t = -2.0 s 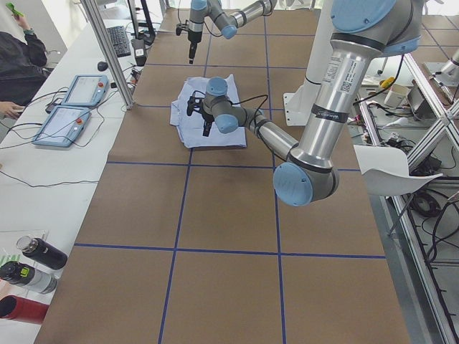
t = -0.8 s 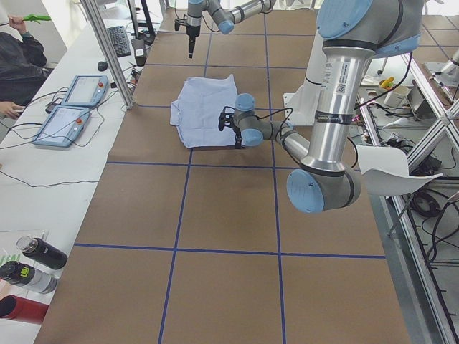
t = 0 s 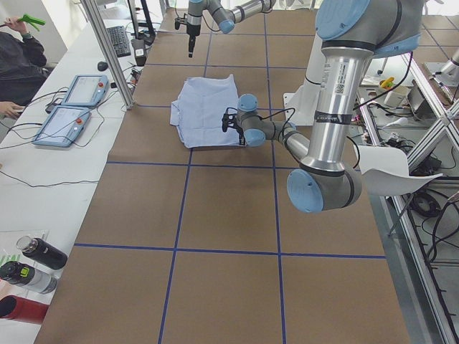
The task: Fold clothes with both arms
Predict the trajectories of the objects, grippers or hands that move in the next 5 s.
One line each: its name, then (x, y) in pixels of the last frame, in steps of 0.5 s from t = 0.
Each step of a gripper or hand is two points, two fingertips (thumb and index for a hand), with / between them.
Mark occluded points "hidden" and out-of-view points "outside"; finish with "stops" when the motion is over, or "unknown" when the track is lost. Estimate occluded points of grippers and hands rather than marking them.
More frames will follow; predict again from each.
light blue shirt: (209, 113) (209, 115) (209, 116) (204, 121) (199, 122) (194, 123) (189, 123) stops
hand on the left: (22, 107)/(23, 112) outside outside (16, 89)/(20, 93) outside outside outside outside outside outside outside
robot's left gripper: (241, 144)/(242, 138) (242, 143)/(243, 140) (243, 146)/(243, 146) (217, 156)/(217, 156) (172, 156)/(172, 156) (150, 146)/(150, 146) (143, 146)/(146, 140) (153, 149)/(158, 134) (155, 150)/(160, 135) stops
robot's right gripper: (190, 58)/(192, 50) (190, 58)/(192, 50) (190, 58)/(192, 51) (191, 58)/(192, 51) (191, 59)/(192, 51) (191, 59)/(192, 52) (194, 68)/(197, 61) (205, 85)/(211, 78) (214, 93)/(220, 88) (217, 97)/(223, 92) (219, 97)/(224, 93)

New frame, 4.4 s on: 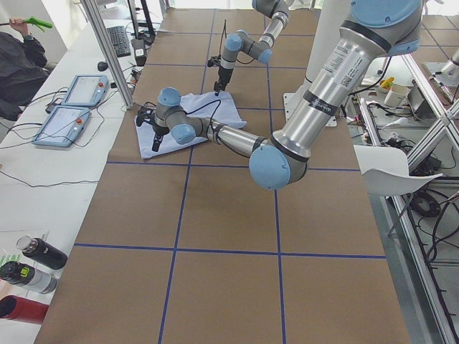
light blue shirt: (188, 123) (188, 123) (189, 122) (189, 122) (199, 117) (210, 112) (212, 110) (213, 110) (213, 110) (213, 110) (220, 106)
green-handled reacher stick: (18, 24) (17, 23) (17, 23) (16, 23) (27, 26) (40, 30) (38, 30) (34, 30) stops
hand on the right: (14, 24)/(12, 19) (14, 23)/(13, 19) (15, 23)/(14, 19) (16, 23)/(14, 19) (26, 27)/(24, 22) (38, 31)/(36, 27) (35, 31)/(33, 27) (32, 31)/(29, 26) stops
robot's left gripper: (155, 151)/(160, 136) (156, 152)/(161, 136) (156, 152)/(161, 136) (165, 142)/(170, 126) (204, 124)/(206, 107) (247, 125)/(246, 109) (266, 127)/(264, 112) (267, 125)/(266, 116) (266, 123)/(265, 116) (265, 122)/(265, 119) (267, 112)/(267, 112)
robot's right gripper: (217, 96)/(223, 91) (219, 97)/(224, 93) (221, 96)/(222, 96) (224, 91)/(224, 91) (240, 81)/(240, 81) (248, 81)/(249, 81) (249, 80)/(249, 80) (249, 81)/(249, 80) (249, 80)/(249, 80) (249, 80)/(249, 80) (252, 77)/(253, 77)

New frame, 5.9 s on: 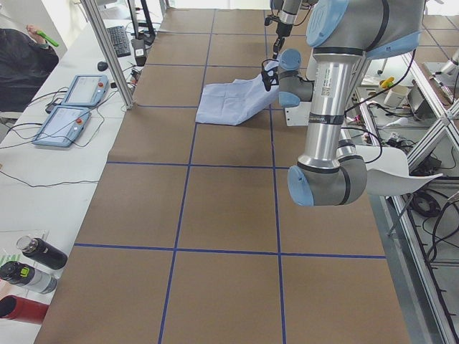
light blue shirt: (235, 100) (231, 102) (227, 104) (225, 104) (222, 104) (221, 104) (219, 104) (219, 104) (219, 103) (216, 102) (214, 101)
green-handled reacher stick: (32, 31) (35, 30) (38, 31) (39, 32) (41, 33) (35, 35) (26, 36) (25, 35) (23, 35) (31, 31) (38, 27)
hand on the left: outside outside outside outside (37, 69)/(40, 72) (35, 61)/(40, 65) (32, 53)/(40, 58) (34, 59)/(41, 63) (35, 66)/(41, 69) (30, 72)/(37, 75) (25, 75)/(34, 78)
hand on the right: (31, 32)/(28, 27) (31, 30)/(29, 26) (32, 30)/(30, 26) (35, 31)/(33, 27) (38, 33)/(37, 28) (32, 35)/(30, 31) (24, 37)/(20, 33) (26, 40)/(21, 36) (28, 42)/(21, 39) (34, 35)/(30, 31) (37, 28)/(35, 22)
robot's left gripper: (279, 84)/(279, 84) (249, 93)/(249, 92) (226, 98)/(226, 97) (208, 107)/(208, 107) (200, 108)/(200, 108) (197, 113)/(197, 113) (194, 113)/(195, 111) (188, 120)/(192, 107) (184, 129)/(191, 114) stops
robot's right gripper: (269, 57)/(269, 57) (248, 65)/(248, 65) (231, 73)/(232, 73) (220, 79)/(220, 79) (215, 84)/(215, 84) (213, 81)/(213, 81) (208, 78)/(209, 76) (207, 78)/(211, 70) (221, 95)/(224, 85) (213, 105)/(214, 94) (194, 98)/(196, 88)

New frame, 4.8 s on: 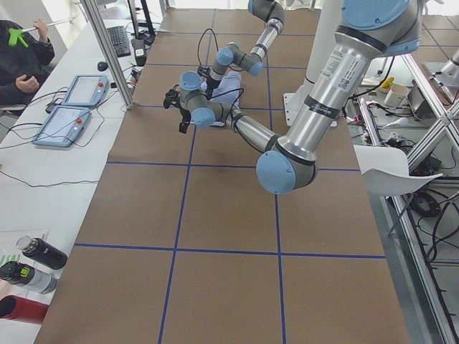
green-handled reacher stick: (37, 28) (40, 27) (39, 27) (29, 32) (20, 36) (24, 35) (26, 34) (25, 34) (25, 34) (33, 32) (38, 31)
hand on the left: (25, 75)/(34, 78) outside outside outside outside outside (30, 68)/(39, 70) (31, 64)/(38, 66) (32, 60)/(37, 62) (34, 60)/(38, 63) (36, 62)/(40, 65)
hand on the right: (38, 29)/(36, 23) (35, 27)/(32, 21) (31, 26)/(28, 21) (23, 27)/(19, 22) (16, 29)/(12, 24) (21, 29)/(18, 23) (25, 30)/(22, 25) (26, 36)/(22, 32) (27, 40)/(23, 38) (31, 36)/(32, 32) (33, 32)/(36, 27)
robot's left gripper: (184, 132)/(191, 118) (185, 131)/(192, 116) (183, 132)/(191, 117) (172, 159)/(186, 146) (180, 210)/(192, 190) (191, 233)/(201, 211) (200, 235)/(208, 212) (204, 237)/(212, 213) (214, 245)/(221, 220) stops
robot's right gripper: (200, 102)/(202, 92) (187, 93)/(189, 83) (189, 73)/(190, 63) (206, 38)/(204, 29) (224, 16)/(221, 9) (239, 6)/outside stops

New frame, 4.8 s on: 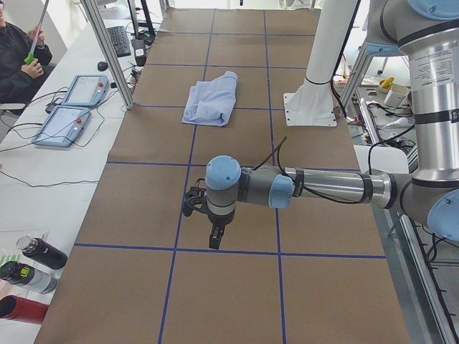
green-handled reacher stick: (39, 30) (37, 32) (35, 34) (33, 34) (32, 34) (31, 33) (29, 33) (28, 33) (30, 32) (33, 32) (37, 33)
hand on the left: (35, 61)/(39, 64) (37, 63)/(42, 67) (38, 66)/(44, 69) (39, 68)/(45, 71) (40, 69)/(46, 73) (40, 71)/(47, 74) (34, 65)/(40, 68) (33, 64)/(39, 68) (38, 71)/(45, 75) (40, 75)/(46, 79) (41, 70)/(48, 73)
hand on the right: (33, 33)/(37, 29) (32, 29)/(35, 24) (32, 25)/(32, 19) (30, 24)/(30, 17) (28, 23)/(28, 16) (27, 22)/(26, 15) (25, 24)/(24, 17) (25, 24)/(23, 18) (27, 23)/(26, 16) (29, 21)/(30, 15) (33, 29)/(36, 23)

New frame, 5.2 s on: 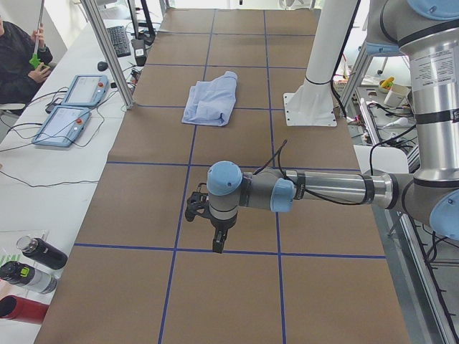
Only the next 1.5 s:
green-handled reacher stick: (38, 34) (60, 47) (87, 58) (127, 69)
hand on the left: (42, 64)/(49, 68) (39, 66)/(46, 69) (46, 68)/(53, 71) (76, 70)/(83, 72)
hand on the right: (36, 34)/(40, 29) (48, 50)/(53, 51) (58, 61)/(63, 66) (64, 63)/(69, 68)

